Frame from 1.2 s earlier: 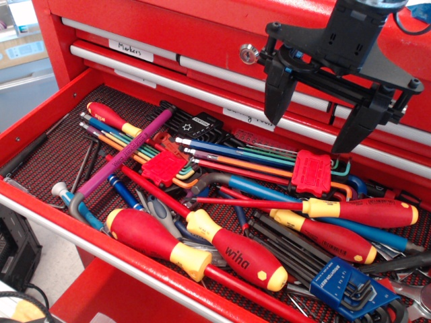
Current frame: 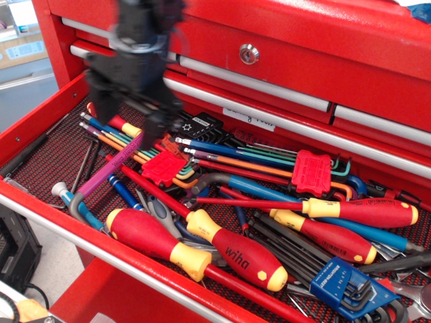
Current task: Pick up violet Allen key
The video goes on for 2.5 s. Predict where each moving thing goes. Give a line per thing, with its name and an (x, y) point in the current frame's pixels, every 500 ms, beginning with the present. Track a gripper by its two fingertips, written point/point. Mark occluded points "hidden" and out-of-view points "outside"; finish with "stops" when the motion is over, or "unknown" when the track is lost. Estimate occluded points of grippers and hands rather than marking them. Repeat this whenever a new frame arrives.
black robot gripper: (103, 124)/(145, 149) (97, 144)/(136, 166) (91, 164)/(126, 184) (86, 179)/(117, 196) (88, 176)/(110, 190) (90, 173)/(104, 186)

